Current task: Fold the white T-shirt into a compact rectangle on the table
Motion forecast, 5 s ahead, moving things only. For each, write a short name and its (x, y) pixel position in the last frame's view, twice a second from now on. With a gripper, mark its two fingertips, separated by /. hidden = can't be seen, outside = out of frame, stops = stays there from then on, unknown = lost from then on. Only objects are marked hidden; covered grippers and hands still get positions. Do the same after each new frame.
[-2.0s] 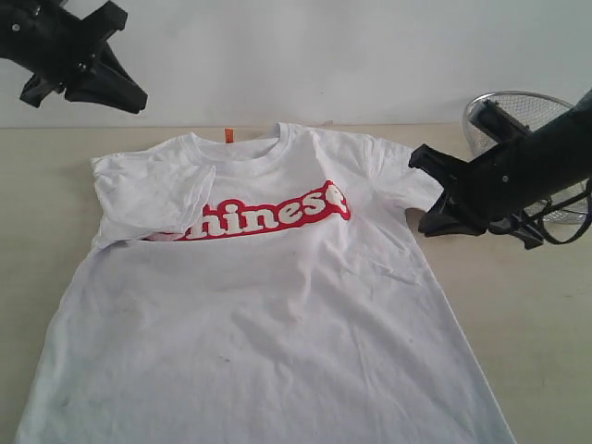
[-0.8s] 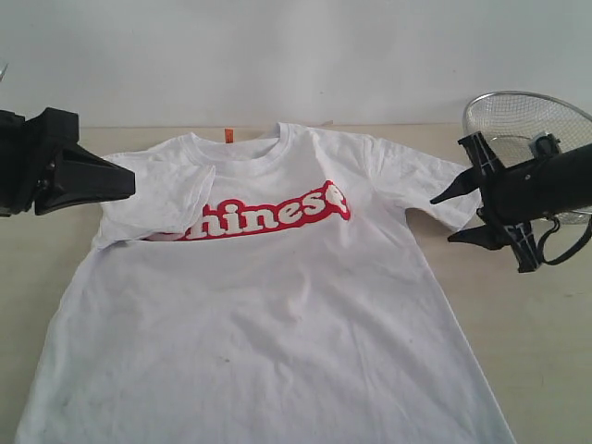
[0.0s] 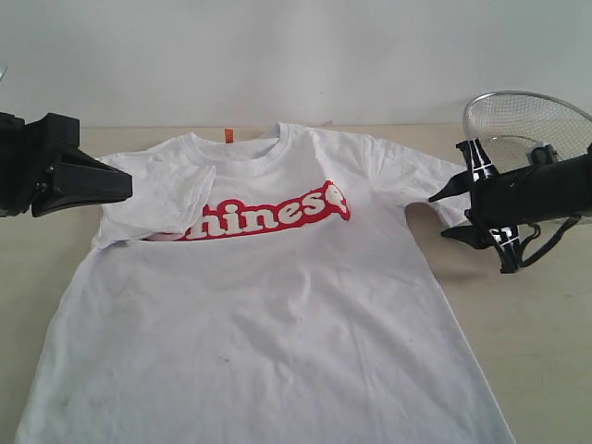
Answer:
robot's right gripper: (435, 205)/(448, 240) (445, 228)/(446, 229) (437, 199)/(437, 200) (407, 182)/(407, 183) (364, 194)/(365, 195) (332, 194)/(368, 217) (404, 168)/(429, 203) (401, 196)/(424, 232) (405, 187)/(422, 225) (417, 181)/(429, 203) (397, 148)/(397, 148)

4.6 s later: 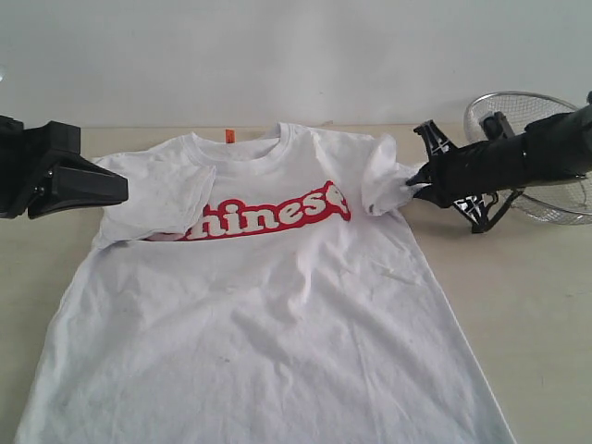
robot's left gripper: (123, 192)/(125, 191) (123, 192)/(125, 191) (122, 192)/(125, 190) (123, 193)/(125, 192) (126, 202)/(129, 200) (126, 202)/(129, 200) (126, 202)/(129, 200) (126, 202)/(129, 200) (126, 202)/(129, 200) (117, 207)/(120, 206) (8, 270)/(12, 269)
robot's right gripper: (411, 187)/(418, 199) (394, 142)/(394, 142) (396, 121)/(396, 121) (386, 116)/(386, 116) (338, 117)/(353, 131) (341, 127)/(347, 132) (322, 176)/(322, 176) (314, 202)/(314, 202) (321, 170)/(321, 171) (354, 175)/(354, 175) (452, 212)/(452, 212)

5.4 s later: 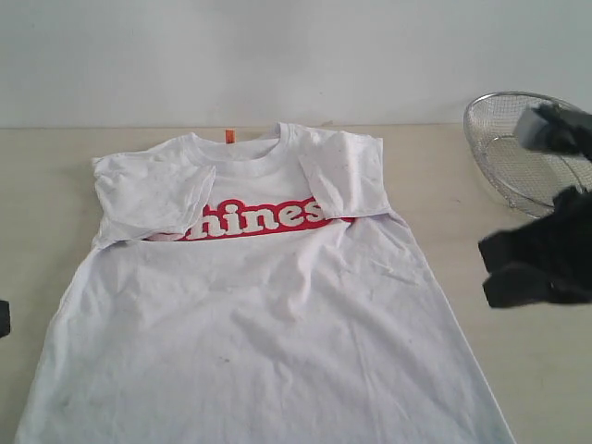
robot's left gripper: outside/(0, 320) outside (20, 428)/(23, 426) outside outside outside outside outside outside outside outside
robot's right gripper: (492, 294)/(492, 294) (508, 342)/(520, 341) (477, 378)/(518, 372) (501, 431)/(545, 426) outside outside outside outside outside outside outside

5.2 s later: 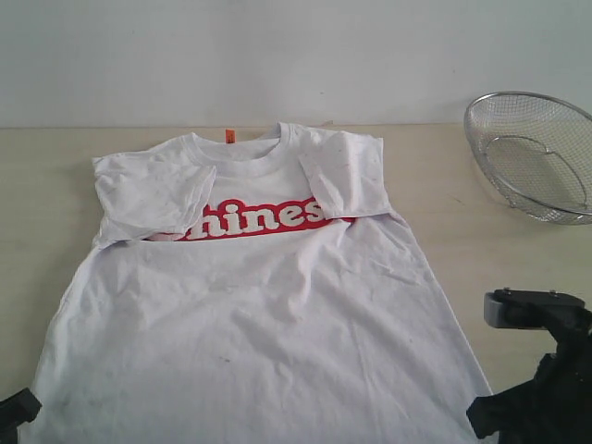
robot's left gripper: outside outside outside outside outside outside (48, 419)/(51, 416) (56, 366)/(59, 363) stops
robot's right gripper: outside outside outside outside outside (506, 442)/(506, 442) (470, 377)/(470, 377) (480, 375)/(518, 373) (470, 414)/(521, 414) outside outside

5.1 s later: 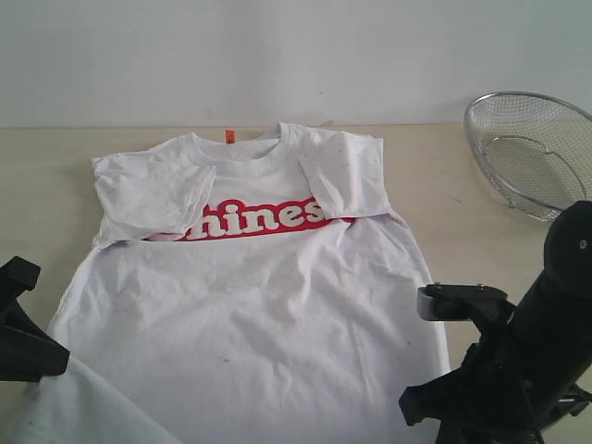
robot's left gripper: (57, 370)/(61, 367) (58, 365)/(61, 362) (48, 331)/(51, 328) outside outside outside/(18, 437) outside outside outside outside (107, 429)/(110, 425)
robot's right gripper: outside outside (445, 409)/(446, 409) (445, 404)/(445, 404) (444, 401)/(445, 401) (444, 396)/(444, 396) (443, 394)/(443, 394) (443, 392)/(443, 392) (442, 391)/(442, 391) (442, 390)/(442, 390) (441, 385)/(441, 385)

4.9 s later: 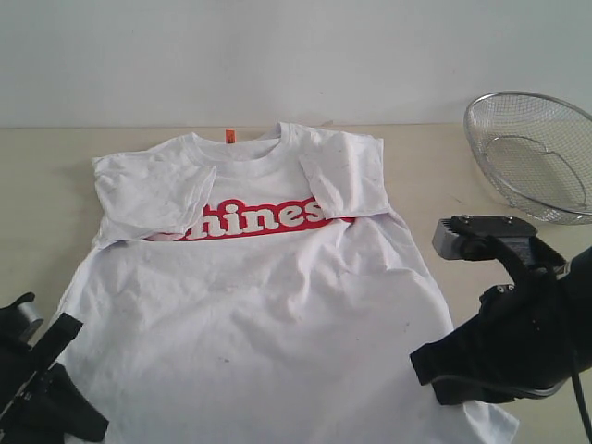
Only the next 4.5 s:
white T-shirt: (263, 304) (267, 300) (266, 301) (260, 319) (261, 331) (266, 333) (259, 309) (262, 293) (262, 290) (257, 281)
robot's left gripper: outside/(98, 442) (120, 380)/(122, 377) (100, 333)/(102, 330) (49, 356)/(52, 354) (26, 373)/(28, 371) (33, 351)/(36, 348) (58, 244)/(61, 241) (90, 249)/(93, 247) (96, 233)/(99, 232) (106, 213)/(108, 211)
robot's right gripper: (441, 388)/(442, 388) (428, 355)/(428, 355) (421, 329)/(421, 329) (448, 356)/(448, 356) (508, 442)/(509, 442) (483, 392)/(483, 392) (437, 330)/(437, 330) (418, 256)/(419, 256) (419, 245)/(419, 245) (406, 219)/(406, 219)

